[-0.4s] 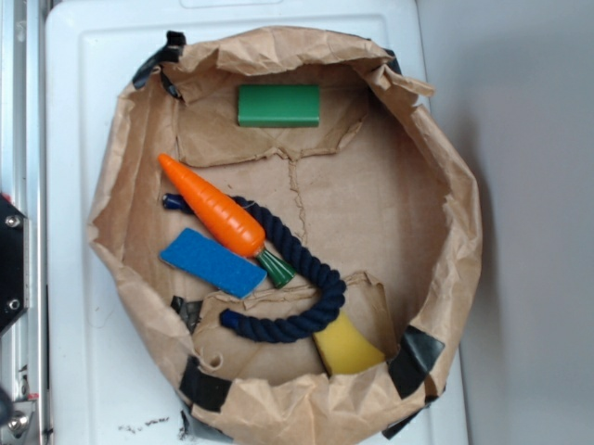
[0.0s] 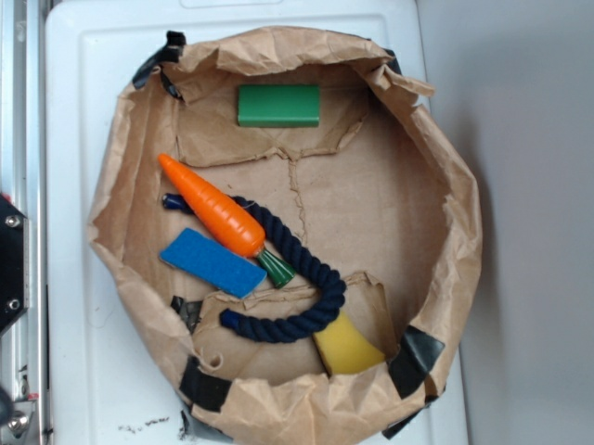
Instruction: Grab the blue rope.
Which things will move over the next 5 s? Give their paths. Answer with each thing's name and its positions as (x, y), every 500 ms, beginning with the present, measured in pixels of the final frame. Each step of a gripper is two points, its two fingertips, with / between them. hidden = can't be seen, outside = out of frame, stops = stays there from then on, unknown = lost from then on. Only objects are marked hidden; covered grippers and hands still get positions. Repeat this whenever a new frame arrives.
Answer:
black robot gripper: outside outside (258, 190)/(254, 338) (262, 182)/(259, 323) (269, 168)/(267, 298) (273, 169)/(271, 287) (239, 239)/(232, 357) (255, 268)/(246, 388) (282, 232)/(283, 352) (288, 218)/(280, 334) (269, 224)/(260, 340)

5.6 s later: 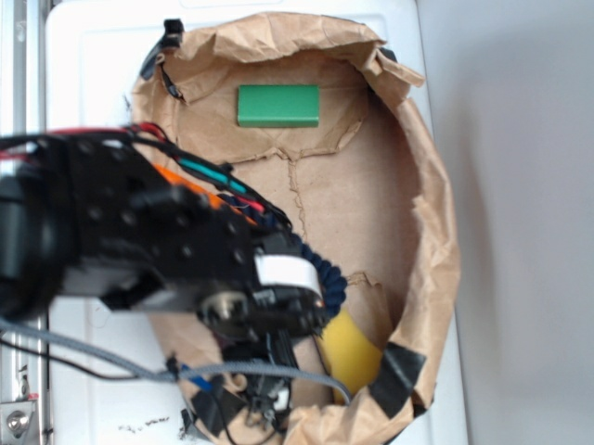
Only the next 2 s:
dark blue rope: (286, 274) (293, 263) (293, 254) hidden hidden
blue sponge: hidden hidden (204, 254) (210, 245) (213, 239)
black robot gripper: (265, 266)/(262, 366) (271, 285)/(272, 326) (280, 273)/(276, 311) (297, 256)/(293, 293) (306, 246)/(303, 283)

